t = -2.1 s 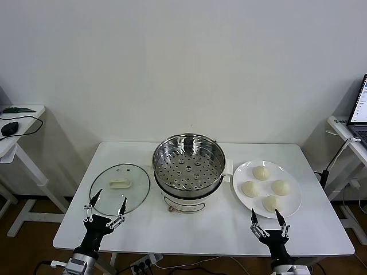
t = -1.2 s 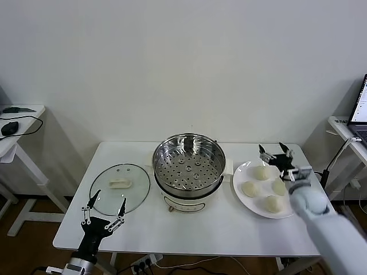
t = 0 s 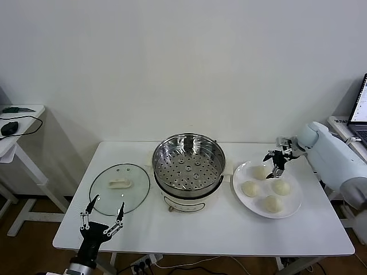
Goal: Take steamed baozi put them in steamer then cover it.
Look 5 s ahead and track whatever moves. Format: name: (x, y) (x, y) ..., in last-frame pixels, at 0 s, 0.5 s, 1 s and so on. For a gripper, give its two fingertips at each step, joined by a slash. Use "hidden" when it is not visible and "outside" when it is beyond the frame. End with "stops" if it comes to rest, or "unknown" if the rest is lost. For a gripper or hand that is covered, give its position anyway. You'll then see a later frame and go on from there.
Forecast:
white baozi: (261, 172) (261, 172) (260, 170) (250, 153) (225, 135) (200, 142) (191, 152) (188, 153) stops
robot's right gripper: (267, 162)/(269, 179) (264, 165)/(267, 181) (263, 165)/(265, 177) (247, 138)/(255, 151) (210, 126)/(226, 135) (191, 143)/(208, 147) (184, 151)/(200, 154) (181, 148)/(201, 152) (207, 130)/(225, 143) (249, 153)/(259, 171) (253, 174)/(259, 192)

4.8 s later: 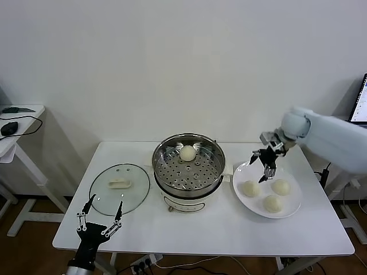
white baozi: (251, 188) (251, 188) (250, 188) (244, 184) (222, 169) (199, 154) (177, 161) (170, 168) stops
robot's right gripper: (253, 168)/(261, 187) (252, 177)/(257, 195) (250, 180)/(254, 196) (250, 175)/(254, 189) (234, 145)/(240, 159) (193, 147)/(200, 160) (173, 157)/(179, 171) (169, 162)/(174, 176) (174, 154)/(182, 171) (230, 143)/(239, 162) (267, 171)/(276, 190)

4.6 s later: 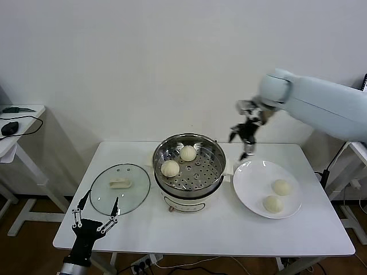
white baozi: (273, 203) (273, 203) (273, 203) (273, 203) (273, 203) (268, 191) (243, 160) (209, 157) (202, 166) (196, 176) (192, 181)
robot's right gripper: (242, 147)/(251, 166) (268, 176)/(278, 195) (271, 187)/(280, 207) (271, 193)/(279, 212) (271, 198)/(277, 213) (268, 185)/(275, 200) (232, 149)/(245, 161) (195, 162)/(213, 165) (186, 179)/(204, 177) (186, 186)/(204, 182) (187, 177)/(208, 174)

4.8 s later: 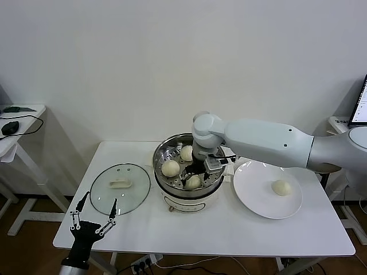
white baozi: (281, 187) (281, 187) (281, 187) (281, 187) (281, 187) (281, 187) (281, 187) (276, 176) (253, 152) (224, 147) (210, 155)
robot's right gripper: (185, 184)/(207, 179) (194, 158)/(216, 162) (250, 134)/(264, 151) (284, 162)/(292, 180) (285, 173)/(291, 191) (281, 176)/(287, 193) (280, 180)/(285, 195) (277, 174)/(281, 187) (249, 144)/(255, 157) (218, 142)/(227, 154) (204, 153)/(212, 164)

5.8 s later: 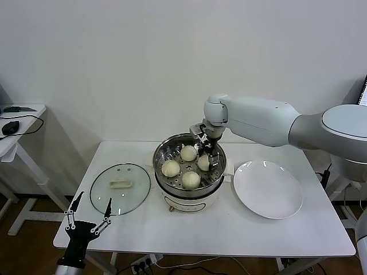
robot's left gripper: (81, 192)/(111, 198) (82, 191)/(111, 197) (87, 185)/(116, 192) (90, 178)/(117, 187) (96, 185)/(118, 197) (105, 191)/(119, 204) (108, 181)/(119, 193) (113, 174)/(121, 186) (114, 171)/(121, 184) (115, 167)/(121, 179) (117, 166)/(122, 178)
robot's right gripper: (203, 156)/(212, 170) (197, 149)/(207, 166) (189, 105)/(187, 128) (245, 94)/(224, 107) (293, 151)/(269, 152) (302, 182)/(277, 180) (301, 188)/(276, 185) (300, 190)/(275, 187) (298, 192)/(273, 189) stops

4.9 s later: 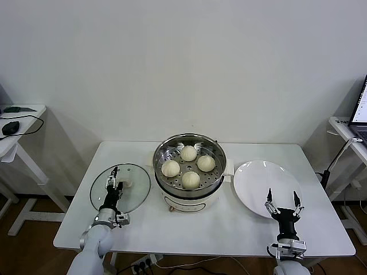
glass lid with white handle: (120, 190) (120, 190) (118, 189) (108, 176) (111, 149) (158, 149) (180, 154) (185, 156) (187, 159) (188, 160) (190, 161)
robot's left gripper: (117, 166)/(122, 179) (118, 168)/(122, 176) (118, 172)/(119, 174) (102, 160)/(103, 162) (97, 125)/(100, 127) (151, 125)/(153, 128) (177, 130)/(178, 132) (186, 133)/(186, 136) (187, 137)/(187, 139) (191, 138)/(191, 140) (192, 139)/(192, 141)
robot's right gripper: (296, 192)/(271, 189) (297, 190)/(272, 187) (297, 189)/(272, 186) (294, 190)/(270, 187) (298, 187)/(273, 184) (301, 188)/(277, 183) (301, 189)/(276, 184) stops

